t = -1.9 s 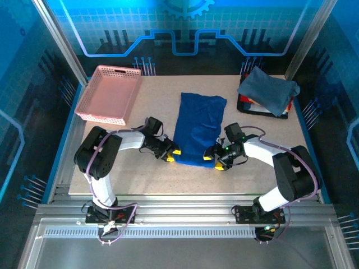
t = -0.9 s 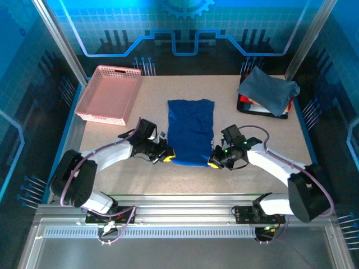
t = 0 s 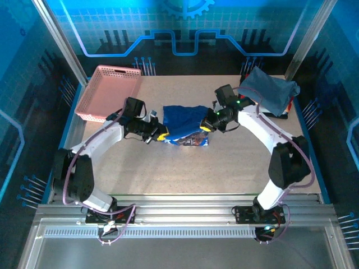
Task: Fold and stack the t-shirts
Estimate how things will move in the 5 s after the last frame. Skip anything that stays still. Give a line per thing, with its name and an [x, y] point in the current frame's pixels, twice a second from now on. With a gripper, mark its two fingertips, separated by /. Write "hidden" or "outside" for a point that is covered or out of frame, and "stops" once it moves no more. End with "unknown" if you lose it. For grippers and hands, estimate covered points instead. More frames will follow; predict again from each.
blue printed t-shirt: [186, 126] [185, 123] [185, 123] [185, 123] [186, 123] [186, 123] [185, 121] [197, 112] [220, 97] [242, 83] [259, 80]
robot's left gripper: [168, 135]/[169, 135] [167, 123]/[168, 122] [170, 117]/[172, 113] [148, 82]/[155, 67] [135, 146]/[148, 136] [130, 148]/[145, 139] [125, 144]/[141, 136] [118, 137]/[135, 130] [118, 132]/[135, 125] [115, 132]/[132, 126] [114, 134]/[132, 127]
robot's right gripper: [202, 128]/[203, 128] [203, 118]/[203, 118] [203, 114]/[206, 116] [210, 68]/[220, 76] [207, 129]/[221, 135] [195, 115]/[209, 118] [199, 119]/[207, 120] [197, 114]/[197, 114] [239, 78]/[240, 78] [252, 69]/[252, 69] [280, 73]/[281, 73]

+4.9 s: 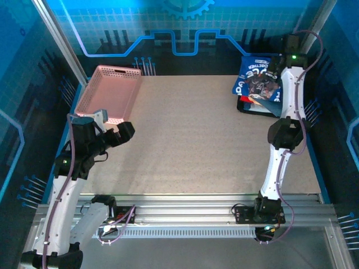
blue printed t-shirt: [259, 79] [260, 84] [258, 87] [259, 87] [261, 87] [263, 87] [264, 84] [265, 83] [265, 89] stops
robot's left gripper: [114, 133]/[132, 126] [113, 137]/[131, 130] [112, 140]/[131, 133] [115, 139]/[133, 132] [117, 139]/[134, 133] [116, 141]/[134, 134] [114, 143]/[132, 136] [115, 143]/[133, 137] [115, 146]/[133, 139] [114, 146]/[132, 140] [112, 147]/[130, 140]
robot's right gripper: [277, 71]/[277, 71] [281, 79]/[284, 80] [277, 86]/[292, 96] [264, 93]/[280, 102] [232, 95]/[250, 90] [228, 94]/[242, 85] [242, 92]/[245, 90] [263, 82]/[269, 82] [248, 93]/[254, 92] [233, 97]/[248, 96] [251, 121]/[270, 125]

